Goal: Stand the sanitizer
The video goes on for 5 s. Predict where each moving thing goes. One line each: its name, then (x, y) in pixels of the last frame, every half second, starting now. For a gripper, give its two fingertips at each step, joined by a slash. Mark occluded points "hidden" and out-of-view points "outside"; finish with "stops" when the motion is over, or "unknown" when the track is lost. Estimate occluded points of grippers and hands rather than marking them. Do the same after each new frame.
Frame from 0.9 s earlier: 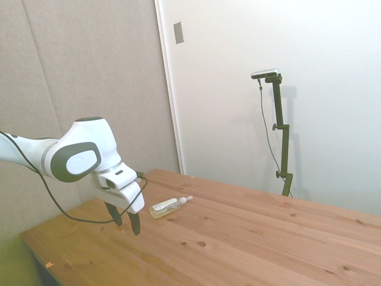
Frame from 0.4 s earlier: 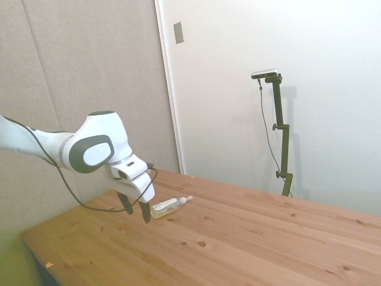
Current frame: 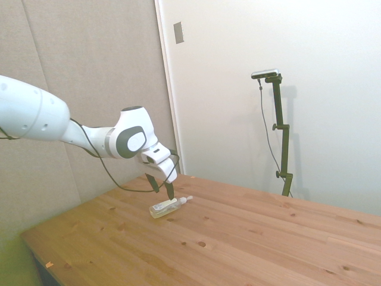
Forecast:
clear sanitizer pump bottle: (168, 207) (168, 207) (169, 207) (169, 207) (169, 207) (171, 202) (172, 198) (174, 191) (173, 187) (171, 187) (169, 187)
gripper: (170, 198)/(158, 191) (181, 192)/(170, 186) (186, 199)/(176, 193) (188, 201)/(178, 194) (189, 201)/(182, 196) (188, 200)/(184, 197) (190, 189)/(188, 188) (185, 172)/(184, 171) (179, 168)/(178, 167) (171, 168)/(171, 168) (169, 169)/(168, 168)

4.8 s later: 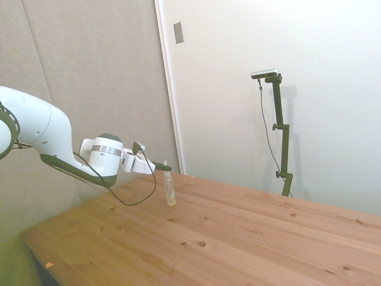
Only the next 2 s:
gripper: (169, 168)/(168, 168) (168, 169)/(168, 168) (169, 176)/(166, 174) (166, 179)/(162, 176) (154, 192)/(146, 187)

